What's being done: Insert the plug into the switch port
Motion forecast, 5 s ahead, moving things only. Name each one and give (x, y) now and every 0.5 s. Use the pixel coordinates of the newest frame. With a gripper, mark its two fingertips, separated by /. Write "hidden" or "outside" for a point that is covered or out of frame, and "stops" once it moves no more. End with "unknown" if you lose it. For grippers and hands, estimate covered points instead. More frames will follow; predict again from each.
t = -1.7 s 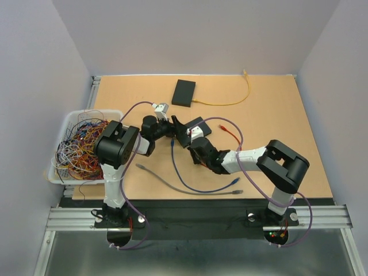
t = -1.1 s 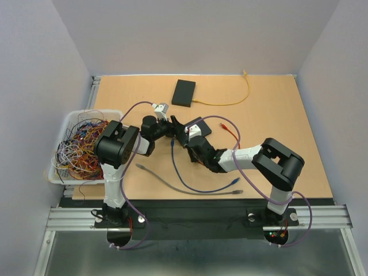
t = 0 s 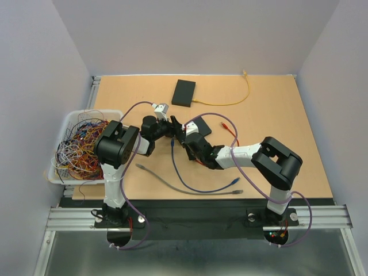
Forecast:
black network switch: (193, 132) (193, 132) (192, 131) (192, 130) (190, 130) (191, 129) (193, 127) (195, 127) (200, 132) (203, 135) (203, 136)
robot's left gripper: (179, 126)/(187, 127) (178, 125)/(186, 127) (177, 125)/(186, 126) (177, 125)/(186, 126) (176, 124)/(184, 126) (177, 125)/(186, 128) (179, 123)/(187, 127) (182, 125)/(190, 128) (186, 128)/(193, 131) (190, 131)/(196, 135) (190, 131)/(196, 135)
robot's right gripper: (187, 150)/(189, 149) (186, 149)/(188, 148) (185, 149)/(186, 149) (186, 148)/(188, 147) (184, 146)/(186, 146) (184, 146)/(186, 145) (187, 143)/(189, 142) (189, 143)/(193, 141) (192, 146)/(202, 142) (192, 151)/(200, 149) (198, 156)/(201, 155)

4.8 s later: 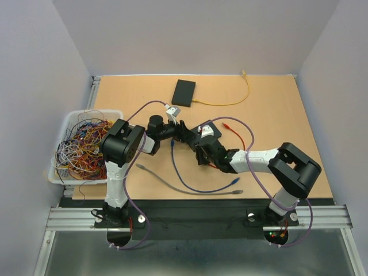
blue ethernet cable: (196, 176) (196, 176) (196, 176) (196, 176) (196, 176) (196, 176) (197, 175) (203, 173) (216, 174) (224, 178) (240, 171)
robot's left gripper: (190, 131)/(196, 135) (190, 132)/(196, 135) (187, 128)/(194, 132) (185, 127)/(192, 130) (184, 131)/(189, 133) (172, 122)/(179, 122) (164, 123)/(173, 123) (162, 123)/(171, 123) (153, 117)/(163, 117) (150, 122)/(160, 122) (157, 123)/(167, 123)
robot's right gripper: (196, 156)/(202, 154) (199, 155)/(200, 155) (195, 151)/(197, 150) (195, 148)/(198, 147) (193, 145)/(204, 142) (172, 152)/(181, 149) (168, 149)/(175, 147) (171, 146)/(171, 146) (185, 160)/(185, 160) (192, 173)/(192, 173) (214, 154)/(214, 154)

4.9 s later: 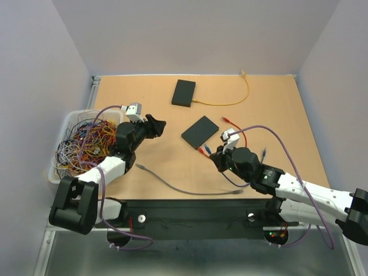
robot's left gripper: (155, 122)/(165, 122) (178, 128)/(186, 130) (198, 133)/(207, 138) (206, 136)/(208, 137) (209, 135)/(209, 135) (208, 135)/(208, 135) (208, 135)/(208, 135) (208, 135)/(208, 135) (208, 134)/(209, 134) (211, 133)/(212, 133) (199, 130)/(207, 131)
robot's right gripper: (210, 155)/(210, 155) (211, 156)/(211, 156) (207, 153)/(207, 153) (206, 149)/(206, 149) (202, 150)/(211, 145) (204, 147)/(209, 144) (202, 147)/(207, 144) (202, 145)/(205, 144) (203, 144)/(205, 143) (207, 144)/(209, 143) (210, 143)/(212, 142)

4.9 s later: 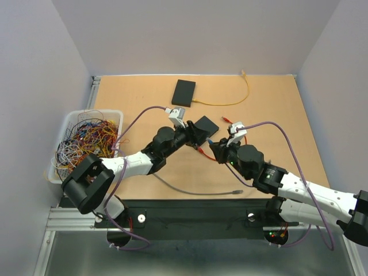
red ethernet cable: (227, 146) (227, 146) (227, 146) (227, 146) (227, 146) (227, 146) (227, 146) (224, 146) (221, 146) stops
blue ethernet cable: (245, 170) (245, 172) (251, 172) (241, 170) (241, 170) (240, 168) (240, 168) (238, 167) stops
robot's left gripper: (202, 130)/(209, 131) (184, 124)/(193, 124) (184, 117)/(192, 117) (186, 118)/(193, 119) (188, 121)/(195, 123) (188, 123)/(195, 125) (189, 123)/(195, 125) (190, 123)/(196, 125) stops
robot's right gripper: (210, 144)/(212, 143) (213, 147)/(215, 147) (217, 144)/(219, 144) (208, 147)/(210, 147) (208, 146)/(210, 146) (208, 143)/(209, 143) (208, 144)/(210, 143) (206, 143)/(207, 143) stops

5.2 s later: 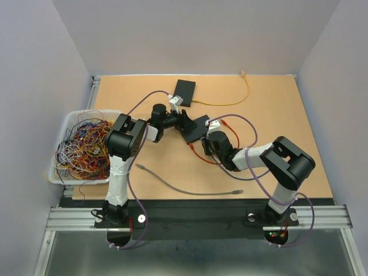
blue ethernet cable: (236, 166) (235, 166) (235, 165) (234, 164) (233, 163) (233, 161) (233, 157) (232, 154) (232, 155) (234, 157) (235, 157)
robot's left gripper: (192, 122)/(197, 124) (192, 122)/(197, 124) (192, 122)/(197, 124) (192, 121)/(197, 124) (191, 120)/(196, 123) (191, 119)/(196, 122) (189, 116)/(194, 119) (189, 116)/(194, 119) (187, 119)/(192, 122) (185, 125)/(189, 126) (178, 115)/(184, 116)
robot's right gripper: (203, 143)/(204, 142) (203, 142)/(204, 142) (201, 142)/(203, 142) (201, 142)/(203, 142) (200, 141)/(202, 140) (199, 138)/(201, 137) (198, 133)/(200, 133) (197, 134)/(199, 134) (197, 137)/(199, 136) (196, 127)/(209, 124) (204, 128)/(221, 125)

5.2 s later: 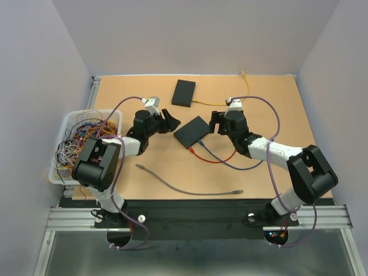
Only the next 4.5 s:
black network switch: (193, 132) (193, 132) (192, 133) (187, 138) (181, 145) stops
red ethernet cable: (219, 146) (219, 146) (218, 146) (214, 150) (208, 155) stops
blue ethernet cable: (236, 158) (236, 158) (235, 158) (232, 159) (228, 162) stops
grey ethernet cable: (187, 186) (187, 186) (187, 186) (187, 186) (187, 186) (187, 186) (187, 186) (187, 186) (187, 186) (196, 186)
robot's left gripper: (172, 122)/(180, 122) (170, 136)/(180, 135) (171, 141)/(181, 140) (164, 140)/(174, 139) (149, 142)/(160, 140) (132, 142)/(142, 138) (115, 139)/(124, 133) (110, 139)/(120, 134) (110, 139)/(120, 134) (113, 139)/(126, 134)
robot's right gripper: (209, 123)/(226, 122) (200, 122)/(215, 121) (191, 125)/(203, 123) (181, 135)/(191, 131) (179, 125)/(191, 119) (152, 165)/(161, 153) (138, 169)/(147, 156) (140, 168)/(147, 157) (142, 164)/(144, 161) (151, 165)/(152, 164)

